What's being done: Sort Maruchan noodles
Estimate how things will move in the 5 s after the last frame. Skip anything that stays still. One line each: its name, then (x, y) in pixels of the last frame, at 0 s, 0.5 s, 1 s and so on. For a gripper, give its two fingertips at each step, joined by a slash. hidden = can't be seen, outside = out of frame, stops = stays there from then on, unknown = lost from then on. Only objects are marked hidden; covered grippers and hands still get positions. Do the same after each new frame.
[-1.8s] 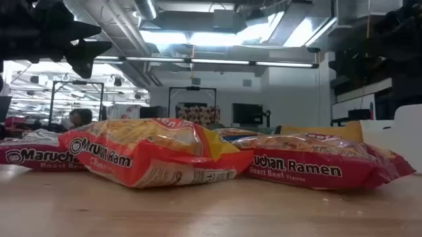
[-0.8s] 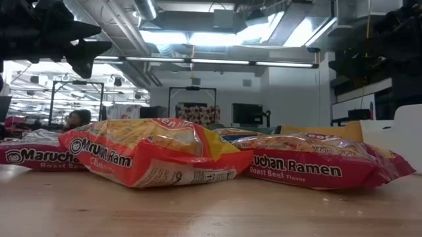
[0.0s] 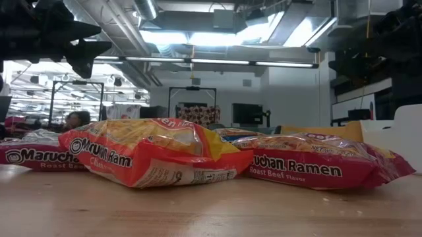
robot's left gripper: (111, 45)/(101, 32) (111, 45)/(101, 32) (111, 45)/(101, 32) (111, 45)/(101, 32) (111, 45)/(101, 32) (109, 11)/outside (106, 3)/outside (110, 24)/(107, 9) (115, 12)/outside outside (146, 0)/outside
robot's right gripper: (356, 39)/(332, 59) (356, 39)/(332, 58) (353, 19)/(330, 44) (348, 10)/(329, 40) (340, 11)/(327, 39) outside/(316, 14) outside/(279, 12) outside (344, 19)/(328, 44) (380, 18)/(357, 48) (353, 58)/(339, 71)

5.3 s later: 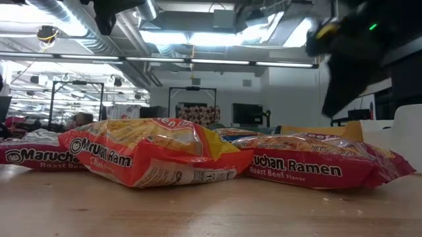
blue ramen packet: hidden hidden hidden hidden hidden (291, 138) (288, 125) (284, 112) hidden hidden hidden
robot's left gripper: (145, 0)/outside (145, 0)/outside (145, 0)/outside (145, 2)/outside (145, 2)/outside (146, 4)/outside (146, 5)/outside (146, 5)/outside (146, 5)/outside (146, 5)/outside (145, 10)/outside
robot's right gripper: (321, 109)/(327, 111) (290, 117)/(306, 123) (286, 144)/(304, 145) (295, 149)/(303, 149) (296, 144)/(296, 144) (290, 124)/(290, 124) (286, 101)/(286, 101) (287, 70)/(287, 70) (295, 65)/(295, 65) (310, 119)/(302, 117) (308, 146)/(299, 130)

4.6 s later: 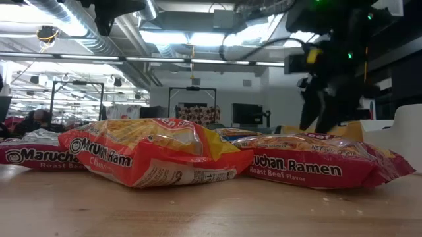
blue ramen packet: hidden hidden hidden hidden (258, 125) (250, 104) (245, 98) (247, 119) (246, 131) (247, 135) (247, 135)
robot's left gripper: (146, 5)/outside (145, 11)/outside (145, 12)/outside stops
robot's right gripper: (314, 132)/(302, 123) (309, 149)/(300, 131) (306, 154)/(304, 138) (303, 146)/(303, 142) (262, 112)/(262, 112) (237, 69)/(237, 69) (244, 79)/(244, 79) (240, 105)/(240, 105) (234, 113)/(240, 110) (265, 52)/(260, 70) (280, 101)/(268, 108)

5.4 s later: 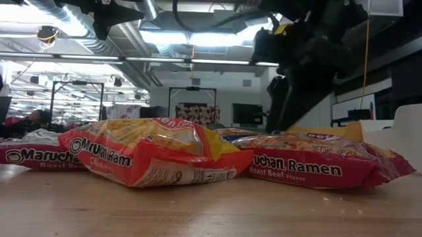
blue ramen packet: (237, 140) (238, 139) (237, 137) (225, 128) (206, 123) (217, 137) (229, 141) (236, 144) hidden (232, 125) (223, 105)
dark red roast beef ramen packet: (320, 161) (313, 160) (306, 159) (306, 159) (306, 159) (306, 159) (305, 159) (309, 159) (315, 159) stops
robot's right gripper: (278, 121)/(268, 123) (269, 148)/(263, 141) (262, 151)/(260, 148) (249, 129)/(249, 129) (225, 78)/(225, 78) (232, 62)/(231, 63) (228, 65)/(205, 70) (216, 146)/(199, 129) (209, 142)/(204, 133) (197, 122)/(197, 122) (194, 46)/(194, 46)

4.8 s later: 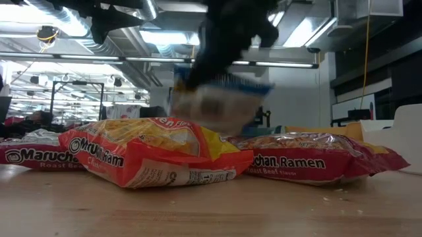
blue ramen packet: (220, 103) (227, 108) (235, 113) (243, 118) (241, 121) (240, 124) stops
robot's left gripper: (143, 22)/(143, 8) (142, 24)/(142, 10) (141, 29)/(141, 16) (141, 29)/(141, 16) (141, 29)/(141, 16) (141, 29)/(141, 16) (141, 30)/(141, 16) (140, 32)/(140, 19) stops
robot's right gripper: (189, 73)/(188, 73) (211, 50)/(211, 50) (224, 91)/(224, 91) (228, 106)/(228, 106) (228, 108)/(228, 107) (235, 111)/(231, 104) (251, 117)/(247, 112) (250, 119)/(247, 113) (248, 108)/(244, 103) (235, 100)/(236, 95) (235, 117)/(236, 112)

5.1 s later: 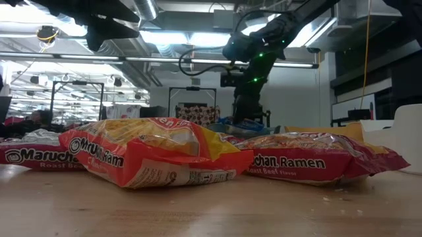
dark red ramen packet: (219, 142) (219, 142) (219, 142) (219, 142) (219, 142) (219, 142) (219, 142) (221, 142) (232, 141) (238, 143) (240, 144)
robot's left gripper: (139, 35)/(140, 22) (139, 35)/(139, 22) (138, 36)/(139, 24) (138, 36)/(139, 24) (138, 36)/(139, 24) (138, 36)/(139, 24) (138, 38)/(139, 26) (137, 39)/(139, 28) stops
robot's right gripper: (234, 118)/(234, 114) (229, 100)/(230, 97) (231, 114)/(231, 113) (236, 106)/(236, 105) (218, 67)/(220, 70) (186, 75)/(184, 73) (170, 99)/(179, 94) (179, 126)/(186, 123) (197, 146)/(203, 143) (194, 131)/(198, 126) (187, 136)/(192, 131)

